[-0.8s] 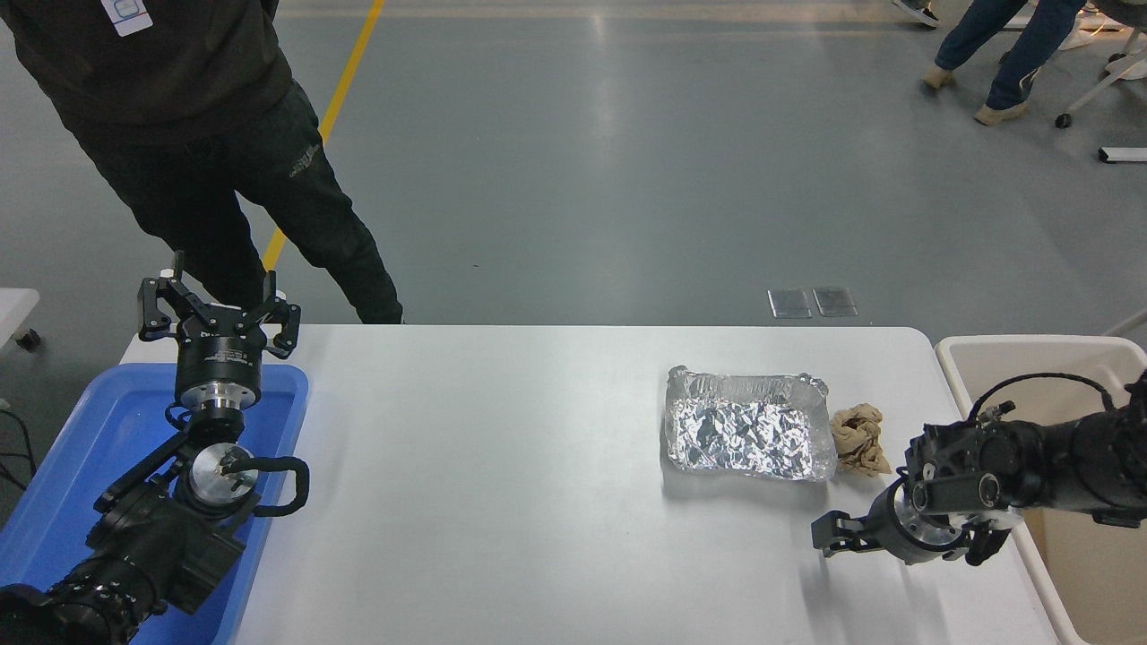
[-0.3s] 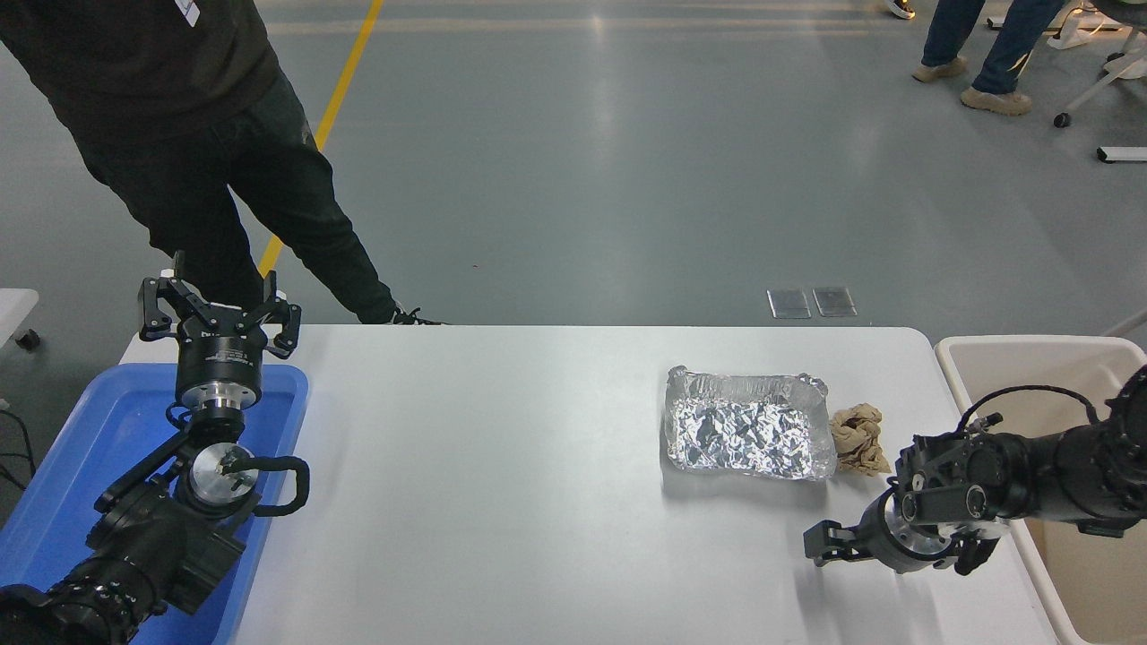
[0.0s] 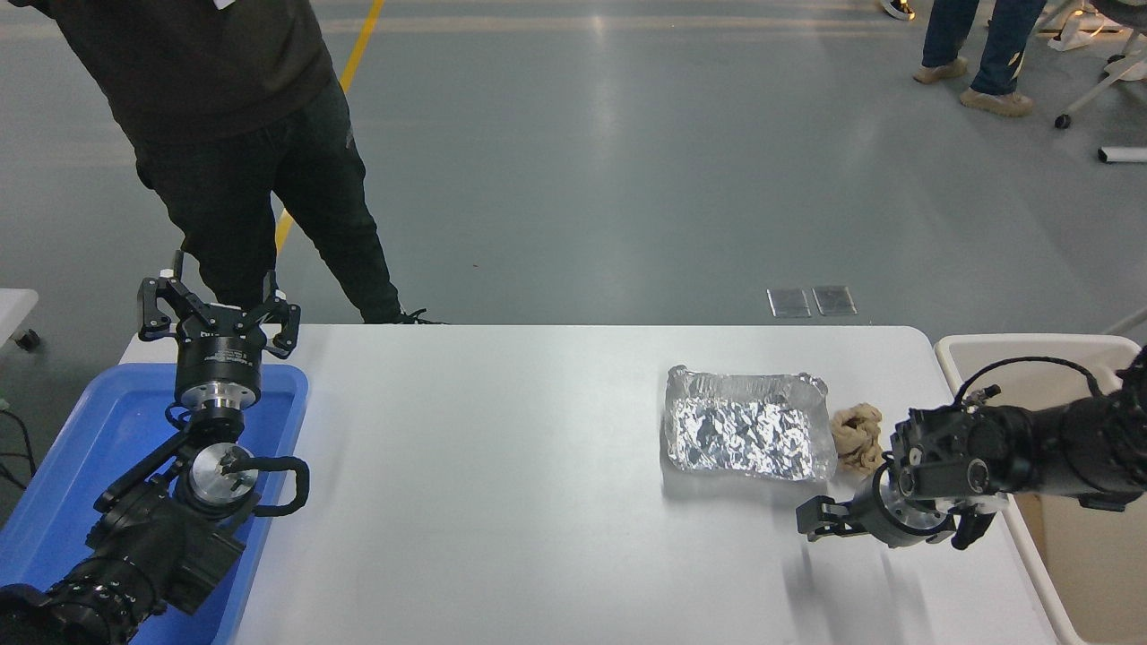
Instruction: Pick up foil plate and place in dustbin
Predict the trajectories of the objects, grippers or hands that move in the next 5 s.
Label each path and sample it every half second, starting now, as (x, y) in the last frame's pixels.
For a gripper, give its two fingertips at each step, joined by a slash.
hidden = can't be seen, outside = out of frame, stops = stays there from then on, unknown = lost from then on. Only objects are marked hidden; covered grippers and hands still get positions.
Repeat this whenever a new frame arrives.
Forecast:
aluminium foil tray: (747, 425) (747, 425) (747, 425) (747, 425) (747, 425) (747, 425) (747, 425) (739, 423) (728, 416) (754, 384) (794, 319)
robot's right gripper: (817, 535)/(891, 542) (837, 430)/(920, 433) (838, 319)/(934, 319) (817, 273)/(915, 264) (778, 258)/(860, 251) (802, 338)/(874, 336) (777, 404)/(842, 411) (776, 427)/(816, 432) (797, 425)/(797, 425) (823, 386)/(823, 386) (895, 297)/(895, 297)

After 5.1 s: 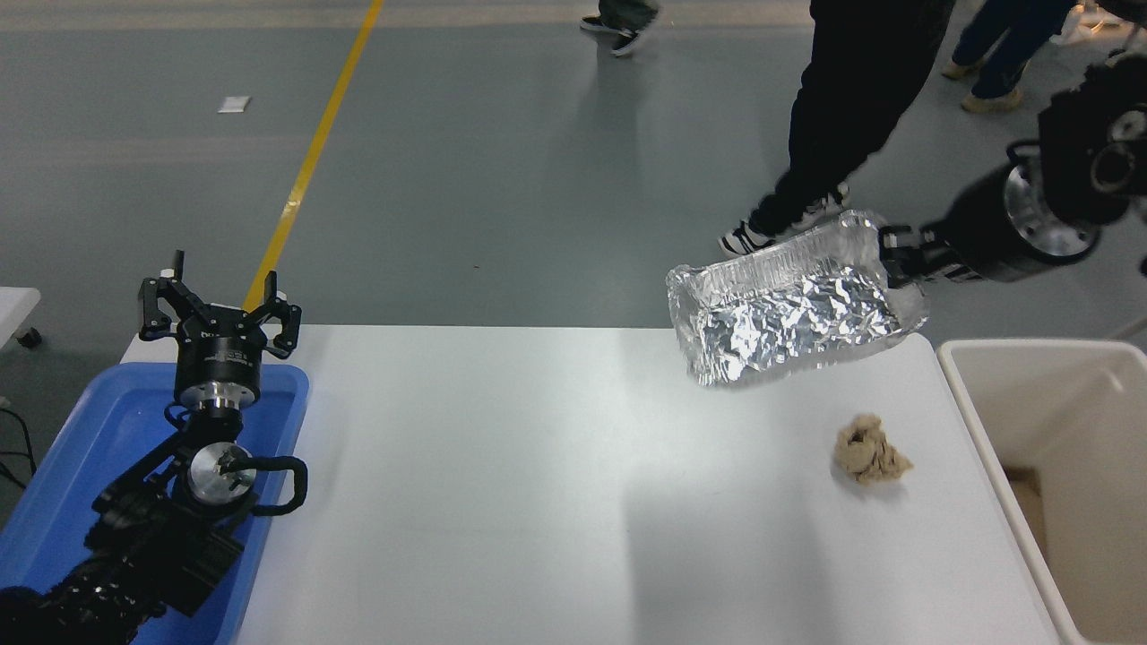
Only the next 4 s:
aluminium foil tray: (796, 301) (821, 269) (1060, 265) (1139, 329) (1124, 411) (1108, 462) hidden hidden hidden
robot's right gripper: (899, 270)/(899, 270) (954, 219)/(954, 219) outside outside outside outside outside (996, 325)/(1081, 357) (845, 341)/(940, 352)

